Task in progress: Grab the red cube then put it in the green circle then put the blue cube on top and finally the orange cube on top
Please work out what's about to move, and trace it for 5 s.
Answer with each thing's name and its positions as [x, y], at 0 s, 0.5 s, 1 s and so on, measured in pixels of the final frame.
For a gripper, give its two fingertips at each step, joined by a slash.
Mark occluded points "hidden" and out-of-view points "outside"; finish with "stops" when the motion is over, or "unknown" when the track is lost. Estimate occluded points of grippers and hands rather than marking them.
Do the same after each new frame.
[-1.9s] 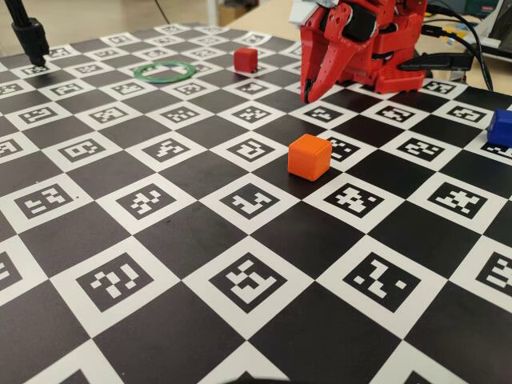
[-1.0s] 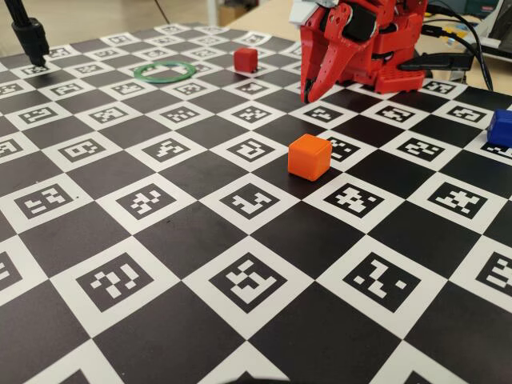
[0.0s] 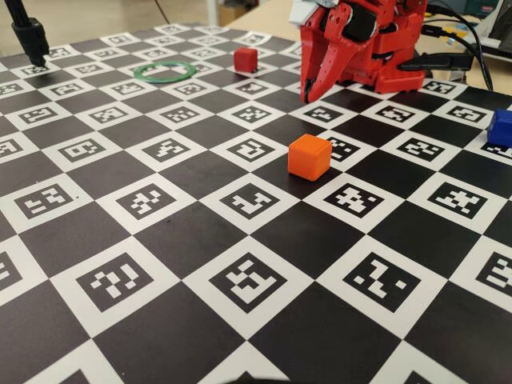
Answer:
red robot gripper: [310, 102]/[304, 102] [310, 102]/[304, 102] [310, 102]/[304, 102] [310, 102]/[304, 102] outside outside outside outside outside outside [224, 30]/[260, 23]

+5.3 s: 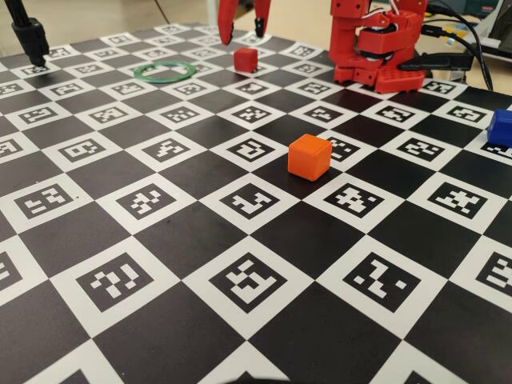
red cube: [246, 60] [246, 60] [246, 60] [246, 60] [246, 60] [246, 60] [246, 60] [249, 58] [236, 38] [214, 16] [180, 10]
red robot gripper: [226, 44]/[260, 37] [225, 49]/[258, 41] [227, 53]/[257, 45] [231, 54]/[256, 46] [234, 55]/[254, 46] [233, 67]/[252, 57] [236, 72]/[251, 62] [241, 71]/[252, 61] [226, 50]/[240, 42] [202, 28]/[219, 21] [164, 21]/[187, 16]

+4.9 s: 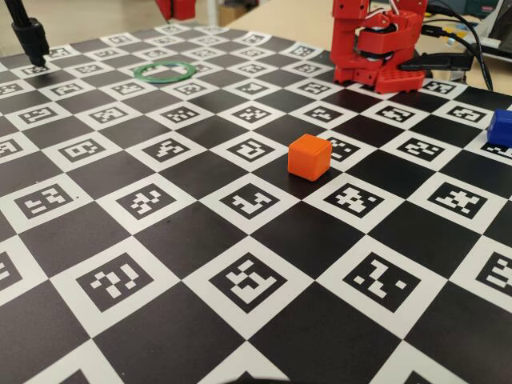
red cube: [182, 8] [168, 17] [159, 36] [166, 53] [166, 57] [167, 61] stops
red robot gripper: [167, 19]/[189, 14] [152, 29]/[178, 24] [144, 47]/[170, 42] [150, 63]/[174, 58] [151, 66]/[176, 61] [152, 70]/[177, 65] [151, 72]/[176, 66] [146, 65]/[179, 60] [140, 57]/[181, 53] [137, 42]/[185, 38] [143, 4]/[194, 2]

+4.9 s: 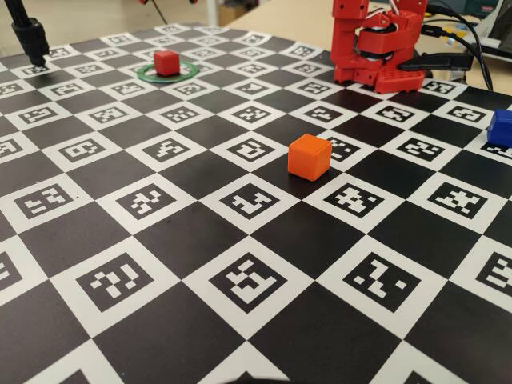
red robot gripper: [143, 4]/[194, 2] outside outside outside outside [394, 26]/[441, 32] [450, 26]/[478, 25] outside outside outside [510, 136]/[510, 108]

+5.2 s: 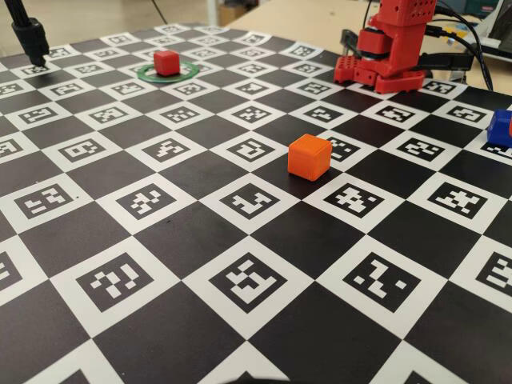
blue cube: [504, 129] [504, 129] [504, 129] [504, 129] [504, 129] [504, 129] [504, 129] [504, 127] [503, 126] [504, 103] [469, 58]
red robot gripper: [510, 136]/[510, 108] [503, 141]/[510, 113] [504, 150]/[500, 120] [510, 157]/[492, 126] [510, 157]/[492, 126] [505, 155]/[492, 126] [505, 152]/[497, 123] [504, 147]/[502, 120] [502, 144]/[502, 119] [507, 123]/[504, 99] [471, 80]/[469, 57]

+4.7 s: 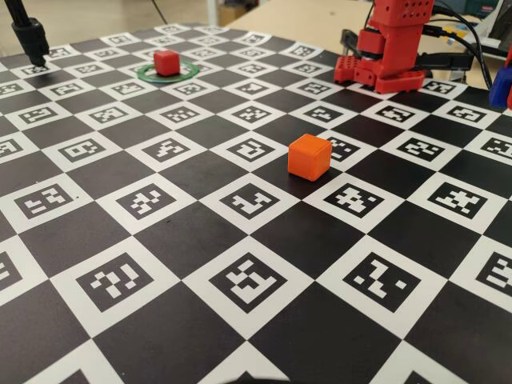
blue cube: [506, 88] [444, 38] [232, 12] hidden hidden hidden hidden [164, 13] [165, 22] [166, 30] [164, 31]
red robot gripper: [510, 109]/[505, 85] [444, 61]/[445, 38] [222, 27]/[237, 13] outside outside outside outside [149, 24]/[174, 18] [151, 33]/[176, 27] [152, 40]/[178, 34] [150, 42]/[175, 36]

